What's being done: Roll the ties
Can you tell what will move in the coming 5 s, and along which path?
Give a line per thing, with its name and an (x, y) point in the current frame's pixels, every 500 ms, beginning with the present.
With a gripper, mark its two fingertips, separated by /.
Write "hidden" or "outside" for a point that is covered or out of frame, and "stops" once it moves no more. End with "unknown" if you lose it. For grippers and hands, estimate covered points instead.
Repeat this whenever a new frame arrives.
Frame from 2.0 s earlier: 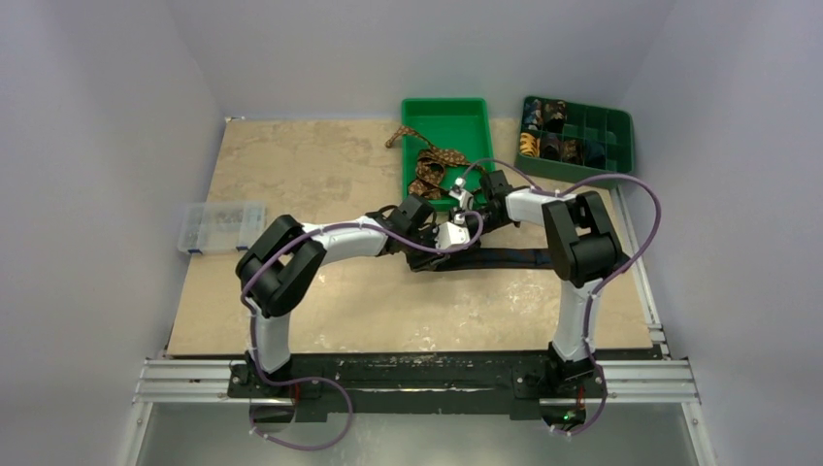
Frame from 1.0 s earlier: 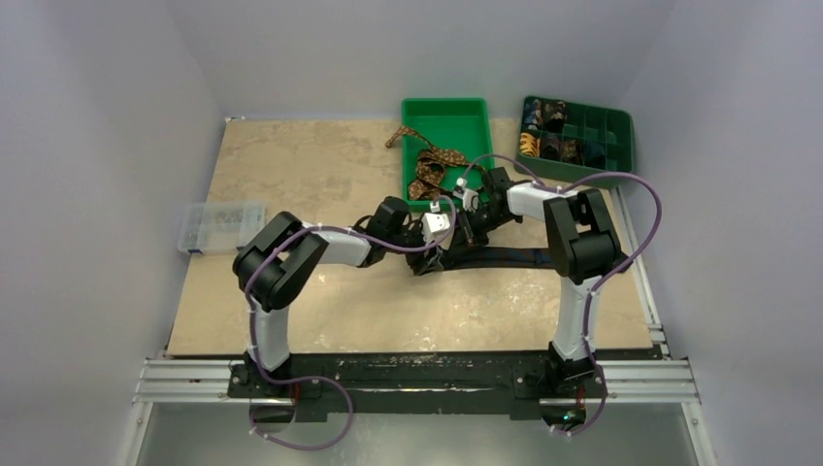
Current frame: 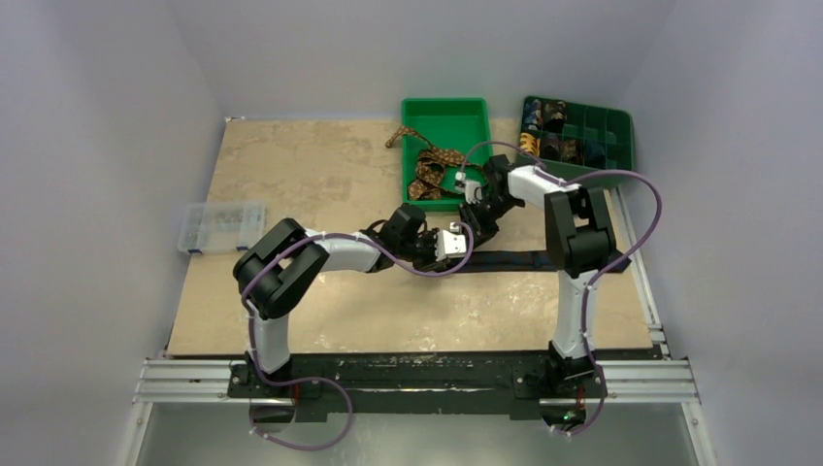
robot's right gripper: (462, 252)/(463, 252) (466, 254)/(466, 254) (468, 264)/(468, 264) (466, 264)/(467, 263) (463, 254)/(470, 255) (449, 258)/(456, 262) (443, 261)/(443, 261) (445, 259)/(445, 259) (452, 263)/(452, 263) stops

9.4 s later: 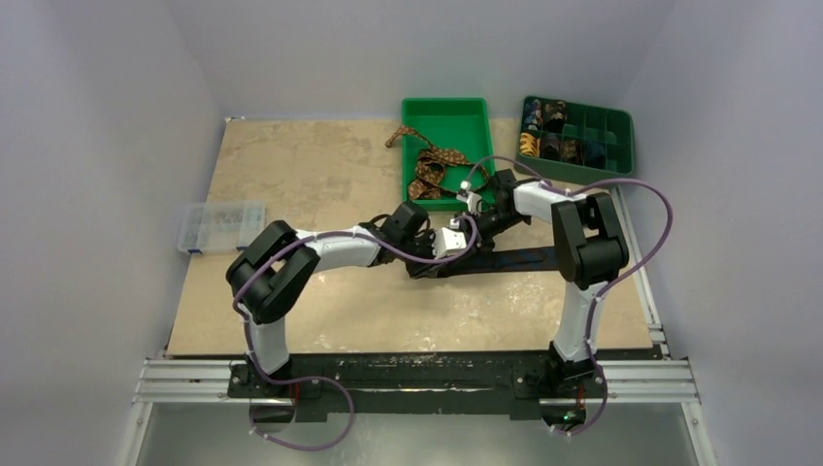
robot's left gripper: (434, 264)/(436, 272) (434, 264)/(436, 272) (433, 257)/(437, 277) (444, 251)/(448, 273) (449, 262)/(449, 269) (446, 264)/(446, 271) (447, 253)/(449, 260) (437, 261)/(438, 268) stops
robot's right gripper: (448, 264)/(456, 265) (439, 266)/(443, 267) (449, 267)/(449, 267) (454, 268)/(454, 268) (454, 269)/(458, 269) (467, 263)/(469, 263) (469, 265)/(471, 265) (466, 267)/(470, 267) (460, 237)/(476, 238) (446, 256)/(456, 259) (439, 260)/(442, 261)

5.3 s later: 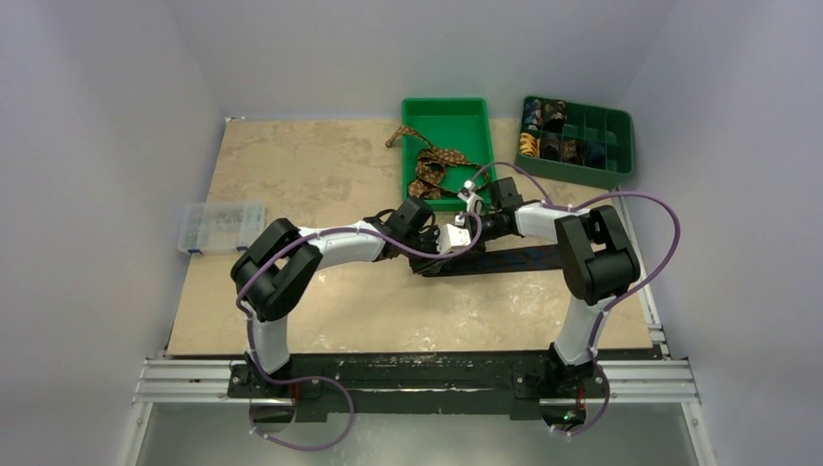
robot's left gripper: (436, 261)/(437, 268) (436, 261)/(437, 268) (433, 256)/(437, 275) (424, 242)/(435, 270) (427, 218)/(440, 251) (436, 249)/(445, 274) (451, 255)/(454, 264) stops

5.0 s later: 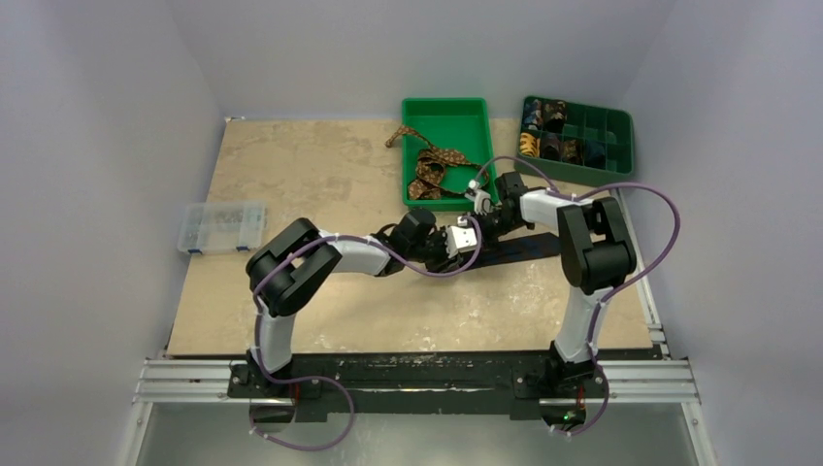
dark navy necktie: (496, 252) (492, 255) (486, 263) (485, 264) (485, 264) (485, 264) (484, 265) (484, 265) (486, 265) (485, 264) (479, 263)
robot's left gripper: (456, 256)/(459, 267) (451, 260)/(452, 271) (438, 265)/(439, 275) (437, 265)/(438, 276) (436, 265)/(437, 275) (436, 265)/(437, 275) (436, 261)/(439, 276) (445, 259)/(447, 276) (448, 258)/(450, 276) (449, 261)/(451, 273) (441, 260)/(443, 272)
robot's right gripper: (455, 261)/(459, 261) (469, 258)/(474, 258) (472, 249)/(478, 251) (449, 257)/(456, 262) (439, 263)/(444, 269) (440, 265)/(442, 268) (443, 268)/(443, 268) (450, 270)/(450, 270) (455, 271)/(455, 271) (454, 272)/(454, 272) (461, 259)/(466, 261)

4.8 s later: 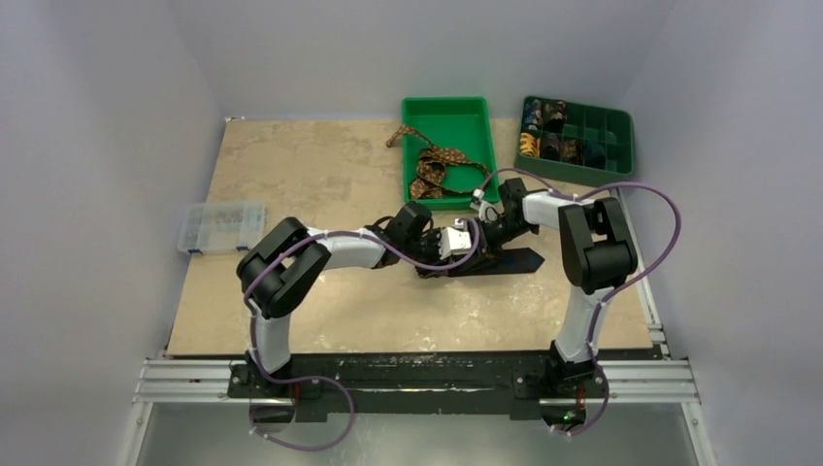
dark navy necktie: (482, 263) (476, 263) (475, 263) (473, 264) (472, 264) (477, 262) (478, 260) (476, 260) (465, 265) stops
robot's left gripper: (445, 259)/(447, 271) (438, 261)/(440, 273) (432, 262)/(435, 274) (432, 262)/(434, 274) (432, 261)/(435, 276) (435, 254)/(442, 281) (445, 251)/(452, 273) (447, 257)/(450, 267) (436, 262)/(438, 273) (430, 265)/(432, 276) (430, 266)/(431, 276)
robot's right gripper: (459, 269)/(463, 270) (462, 260)/(467, 261) (455, 256)/(464, 260) (438, 261)/(444, 266) (441, 264)/(441, 264) (452, 265)/(452, 265) (453, 265)/(453, 265) (451, 264)/(453, 264) (458, 256)/(464, 257) (463, 266)/(467, 267) (456, 256)/(463, 257)

